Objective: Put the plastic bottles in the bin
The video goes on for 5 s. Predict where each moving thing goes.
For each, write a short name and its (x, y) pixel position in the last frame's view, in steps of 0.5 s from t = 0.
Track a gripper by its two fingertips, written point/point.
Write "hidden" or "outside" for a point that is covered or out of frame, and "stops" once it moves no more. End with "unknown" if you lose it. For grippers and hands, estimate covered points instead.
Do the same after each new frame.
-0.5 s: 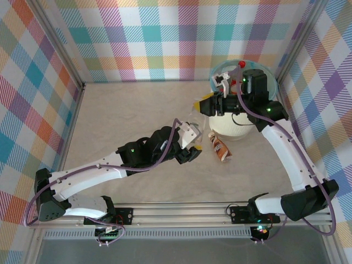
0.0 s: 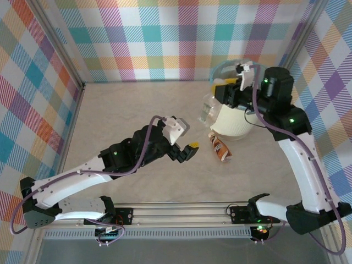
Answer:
clear bottle with white cap: (211, 105) (218, 95) (225, 85) (224, 84) stops
brown labelled bottle: (221, 148) (221, 148) (221, 148) (221, 148) (221, 148) (221, 148) (221, 148) (221, 148) (219, 148) (216, 147) (213, 136)
robot's left gripper: (179, 124)/(197, 142) (174, 124)/(193, 142) (171, 125)/(191, 141) (170, 125)/(189, 141) (169, 125)/(188, 141) (172, 127)/(192, 141) (186, 138)/(207, 144) (177, 141)/(198, 142) (168, 144)/(189, 143) (165, 144)/(186, 144) (160, 142)/(181, 142)
robot's right gripper: (213, 86)/(220, 83) (237, 53)/(248, 50) (224, 58)/(233, 56) (227, 75)/(235, 74) (226, 70)/(243, 70) (237, 68)/(251, 68) (234, 112)/(248, 112) (220, 146)/(234, 146) (214, 150)/(230, 149) (208, 154)/(224, 152) (204, 151)/(214, 149)

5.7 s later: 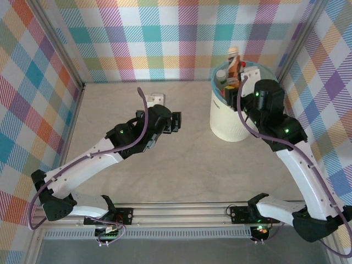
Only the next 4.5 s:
brown labelled bottle: (234, 69) (250, 79) (261, 86) (263, 86) (264, 89) (264, 89) (264, 89) (263, 88) (263, 83) (262, 80)
white bin with blue liner: (242, 101) (242, 101) (242, 101) (242, 101) (242, 101) (242, 101) (242, 101) (241, 100) (241, 95) (241, 92)
robot's left gripper: (150, 112)/(174, 113) (153, 114)/(177, 116) (153, 114)/(177, 116) (152, 116)/(176, 119) (150, 116)/(174, 118) (108, 119)/(131, 115) (102, 128)/(123, 124) (111, 130)/(130, 129) (114, 130)/(132, 129) (114, 129)/(132, 128)
robot's right gripper: (230, 87)/(244, 83) (252, 88)/(267, 86) (254, 87)/(271, 85) (255, 89)/(270, 89) (255, 81)/(276, 84) (256, 109)/(277, 111) (240, 141)/(256, 143) (232, 140)/(249, 139) (230, 132)/(248, 131) (233, 127)/(251, 127)

